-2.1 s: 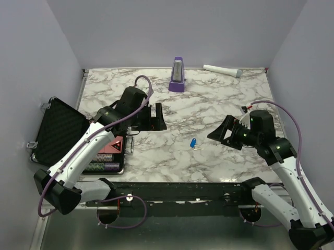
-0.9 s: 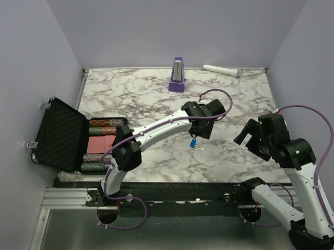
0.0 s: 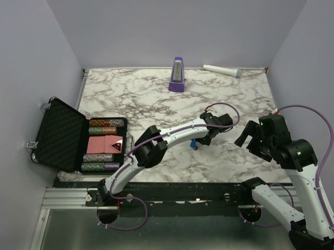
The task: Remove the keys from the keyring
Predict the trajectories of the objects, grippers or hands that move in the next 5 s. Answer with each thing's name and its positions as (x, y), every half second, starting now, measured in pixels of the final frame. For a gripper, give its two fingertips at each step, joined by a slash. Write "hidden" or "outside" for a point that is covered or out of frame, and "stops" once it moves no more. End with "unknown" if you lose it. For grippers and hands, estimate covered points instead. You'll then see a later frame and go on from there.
keyring with keys and blue tag: (195, 145) (195, 145) (192, 146) (189, 143) hidden (178, 115) (172, 110) (171, 104) (168, 99) stops
robot's left gripper: (191, 139)/(199, 142) (191, 140)/(195, 141) (190, 142)/(190, 142) (187, 138)/(187, 138) (181, 127)/(181, 127) (177, 106)/(177, 106) (170, 98)/(170, 98) (167, 93)/(167, 93) (165, 88)/(165, 88) (165, 86)/(165, 86) (165, 84)/(165, 84)
robot's right gripper: (237, 142)/(255, 151) (236, 142)/(255, 151) (236, 142)/(255, 151) (232, 143)/(251, 151) (215, 125)/(225, 128) (216, 114)/(218, 108) (210, 104)/(210, 95) (183, 110)/(183, 99) (173, 109)/(173, 98) (169, 105)/(169, 95) (166, 102)/(166, 97)

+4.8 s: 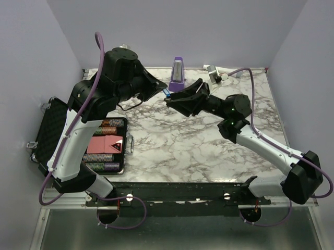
keyring with keys and blue tag: (168, 97) (168, 97) (167, 99) (165, 102) (169, 114) (175, 130) (181, 134) (184, 135) (184, 136) (187, 145) (194, 158)
robot's left gripper: (165, 85)/(165, 85) (165, 84)/(165, 84) (164, 85)/(164, 85) (159, 90)/(163, 86) (143, 107)/(153, 105) (155, 118)/(160, 121) (170, 127)/(172, 129) (177, 125)/(178, 125) (183, 126)/(183, 126) (185, 136)/(185, 136) (191, 150)/(191, 150)
robot's right gripper: (167, 102)/(167, 96) (166, 101)/(166, 97) (166, 99)/(166, 99) (165, 100)/(165, 100) (169, 115)/(169, 115) (173, 128)/(173, 128) (180, 130)/(180, 130) (181, 131)/(181, 131) (182, 132)/(182, 132) (185, 140)/(185, 140) (190, 152)/(190, 152)

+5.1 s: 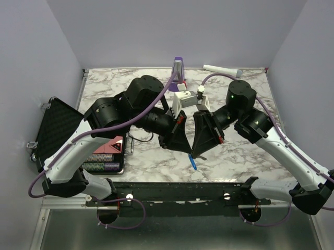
keyring with keys and blue tag: (196, 161) (195, 161) (186, 143) (182, 124) (178, 116) (178, 116) (177, 115) (178, 117) (179, 121) (180, 125) (181, 133)
robot's left gripper: (192, 152)/(192, 152) (188, 146)/(192, 152) (167, 132)/(176, 139) (173, 112)/(178, 115) (173, 105)/(178, 106) (180, 102)/(183, 103) (177, 101)/(180, 101) (179, 99)/(179, 99) (182, 98)/(182, 98) (184, 112)/(184, 112) (186, 120)/(186, 120)
robot's right gripper: (191, 154)/(191, 154) (191, 154)/(191, 154) (185, 138)/(185, 138) (179, 115)/(179, 115) (178, 109)/(178, 109) (177, 110)/(177, 110) (176, 109)/(176, 109) (176, 108)/(176, 108) (178, 107)/(178, 107) (178, 121)/(178, 121) (178, 129)/(178, 129)

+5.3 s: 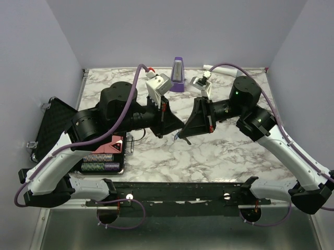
keyring with keys and blue tag: (181, 138) (189, 149) (186, 141) (182, 133) (181, 132) (182, 132) (185, 138) (191, 149) (195, 156) (192, 154) (190, 153)
robot's left gripper: (186, 126)/(186, 126) (194, 139)/(194, 139) (180, 125)/(191, 133) (175, 117)/(180, 120) (182, 119)/(185, 120) (183, 121)/(183, 121) (185, 123)/(185, 123) (194, 139)/(194, 139) (198, 148)/(198, 148) (194, 144)/(197, 147) (188, 140)/(193, 144)
robot's right gripper: (179, 135)/(179, 135) (187, 148)/(187, 148) (185, 142)/(185, 142) (181, 129)/(181, 129) (180, 128)/(180, 128) (181, 128)/(181, 128) (182, 133)/(182, 133) (190, 147)/(190, 147) (195, 154)/(195, 154) (195, 155)/(195, 155) (190, 150)/(190, 150)

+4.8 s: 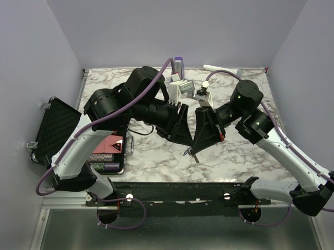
keyring with keys and blue tag: (190, 154) (188, 151) (181, 144) (180, 139) (179, 138) (177, 136) (175, 124) (175, 118) (176, 117) (174, 123) (175, 127)
robot's left gripper: (188, 140)/(194, 144) (184, 135)/(193, 141) (180, 130)/(187, 136) (176, 133)/(180, 135) (179, 133)/(179, 133) (176, 130)/(176, 130) (172, 118)/(172, 118) (172, 112)/(172, 112) (171, 112)/(177, 112) (155, 114)/(162, 116) (170, 117)/(173, 119)
robot's right gripper: (191, 151)/(191, 151) (189, 148)/(189, 148) (182, 141)/(182, 141) (180, 136)/(180, 136) (179, 135)/(179, 135) (176, 131)/(176, 130) (174, 117)/(173, 117) (174, 110)/(174, 109) (174, 109)/(174, 109) (175, 117)/(175, 117) (176, 121)/(176, 121)

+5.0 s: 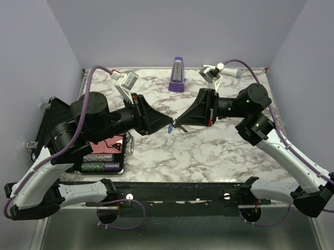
keyring with keys and blue tag: (175, 127) (175, 126) (175, 126) (176, 127) (178, 128) (180, 133) (182, 138) (183, 141) (185, 142) (181, 137) (177, 135)
robot's left gripper: (169, 117)/(173, 119) (172, 118)/(173, 118) (172, 116)/(172, 116) (173, 116)/(173, 116) (177, 117)/(177, 117) (181, 124)/(181, 124) (183, 129)/(183, 129) (185, 134)/(185, 134) (187, 136)/(187, 136) (173, 126)/(182, 129) (158, 114)/(169, 117)
robot's right gripper: (176, 121)/(176, 121) (176, 120)/(176, 120) (176, 120)/(176, 120) (176, 120)/(176, 120) (178, 122)/(178, 122) (180, 128)/(180, 128) (181, 133)/(181, 133) (183, 138)/(183, 138) (185, 140)/(185, 140) (181, 134)/(181, 134) (175, 128)/(175, 128)

